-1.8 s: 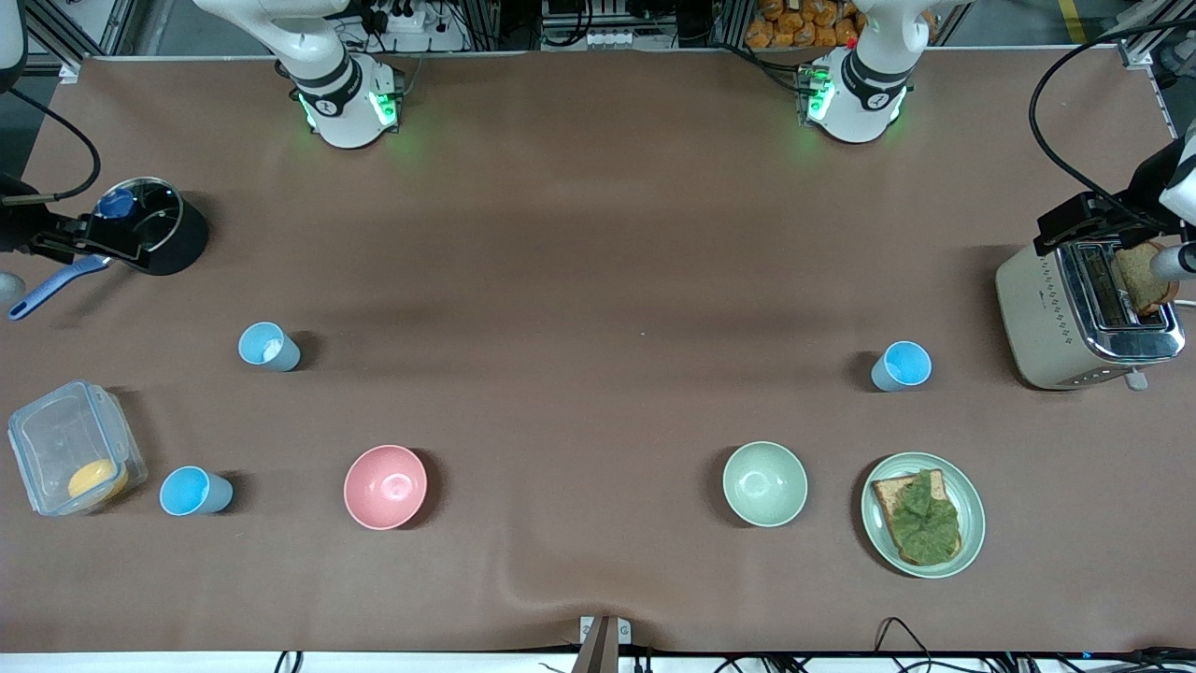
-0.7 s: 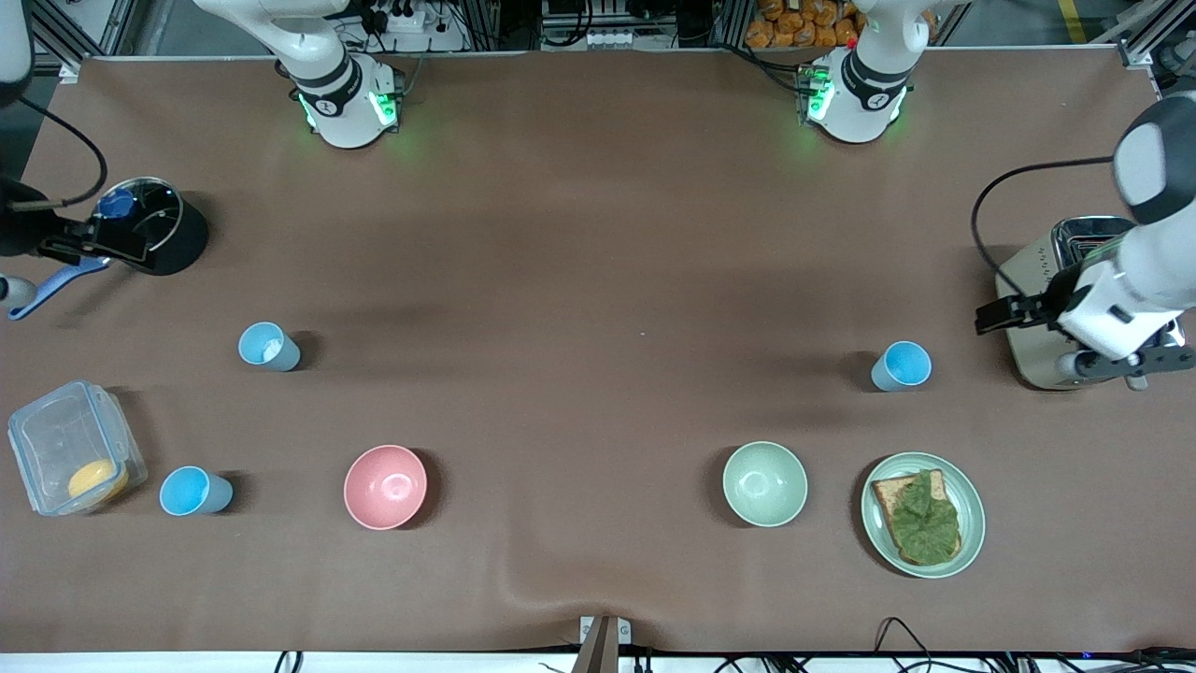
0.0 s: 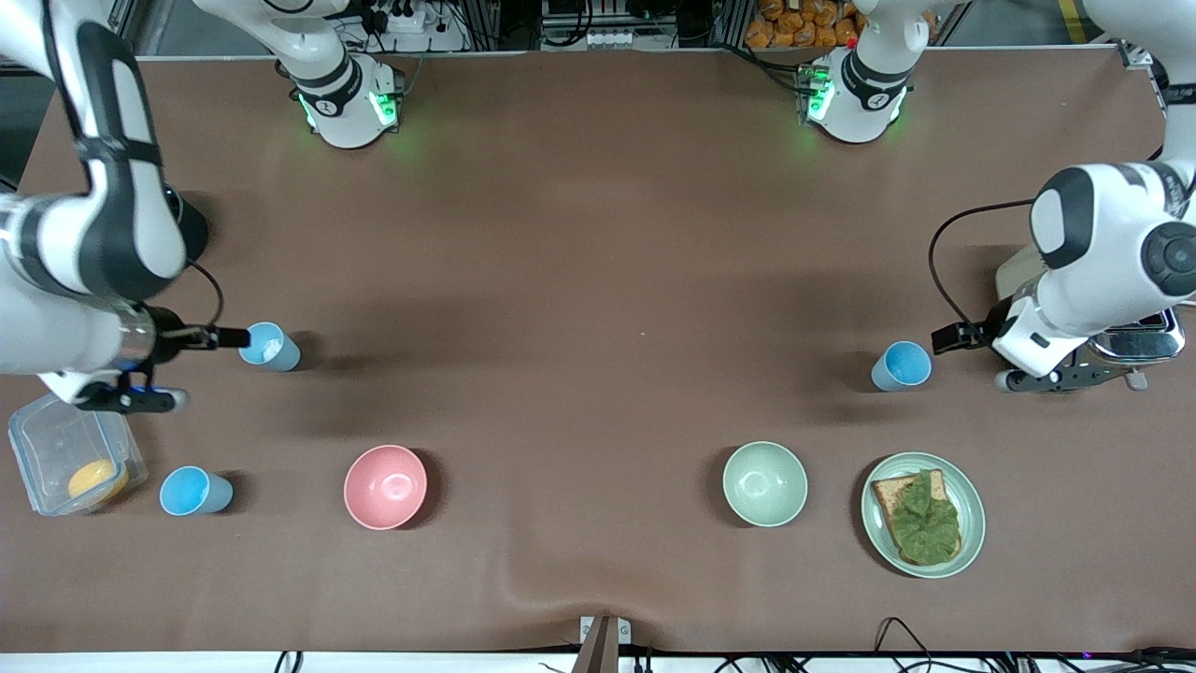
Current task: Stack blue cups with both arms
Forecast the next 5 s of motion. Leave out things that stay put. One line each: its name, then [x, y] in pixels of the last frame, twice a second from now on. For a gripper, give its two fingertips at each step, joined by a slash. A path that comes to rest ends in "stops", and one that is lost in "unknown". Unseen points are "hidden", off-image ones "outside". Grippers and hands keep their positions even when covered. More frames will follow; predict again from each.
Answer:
pale blue cup: [269, 346] [270, 346] [272, 347] [273, 348] [325, 339] [382, 330] hidden hidden [562, 327] stops
bright blue cup: [901, 366] [901, 366] [901, 366] [901, 366] [903, 370] [906, 374] [905, 365] [895, 352] [857, 342] [823, 332] [802, 289]
robot's left gripper: [939, 350]/[994, 345] [926, 365]/[977, 359] [914, 367]/[963, 361] [917, 366]/[943, 363] [925, 366]/[926, 366] [932, 373]/[933, 373] [936, 370]/[938, 370] [929, 351]/[930, 351] [887, 340]/[888, 340] [850, 330]/[852, 330] [807, 271]/[808, 271]
robot's right gripper: [187, 337]/[244, 338] [231, 348]/[283, 348] [252, 343]/[301, 344] [278, 341]/[293, 341] [293, 342]/[294, 342] [393, 331]/[394, 331] [519, 320]/[521, 320] [568, 317]/[570, 317] [562, 320]/[588, 328] [451, 320]/[506, 334] [277, 319]/[338, 325]

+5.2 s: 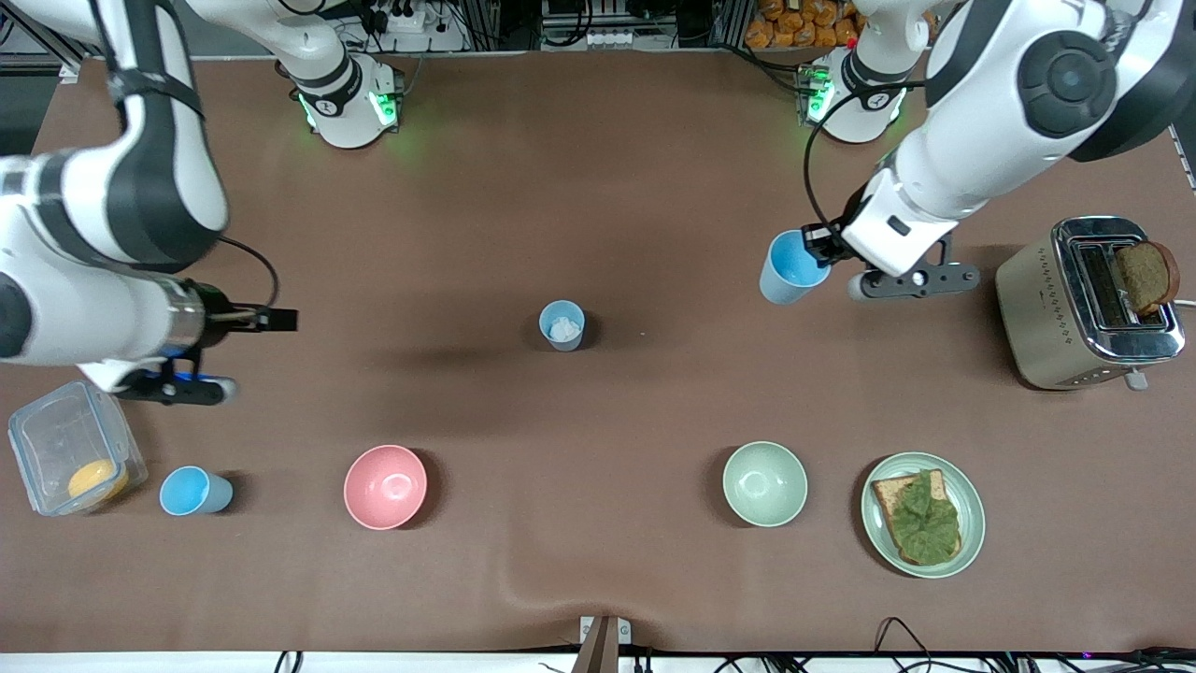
bright blue cup: [792, 267] [747, 248] [625, 255] [563, 302] [557, 314] stops
robot's left gripper: [820, 263]/[821, 263] [782, 250]/[784, 250] [642, 248]/[643, 248] [583, 300]/[584, 300] [577, 310]/[579, 310] [582, 308]/[584, 308] [573, 303]/[586, 301] [625, 349]/[684, 344] [791, 351]/[864, 352] [936, 324]/[1019, 330] [995, 272]/[1078, 276]
robot's right gripper: [226, 314]/[290, 318] [97, 268]/[164, 278] [81, 262]/[149, 265] [88, 271]/[157, 275] stops

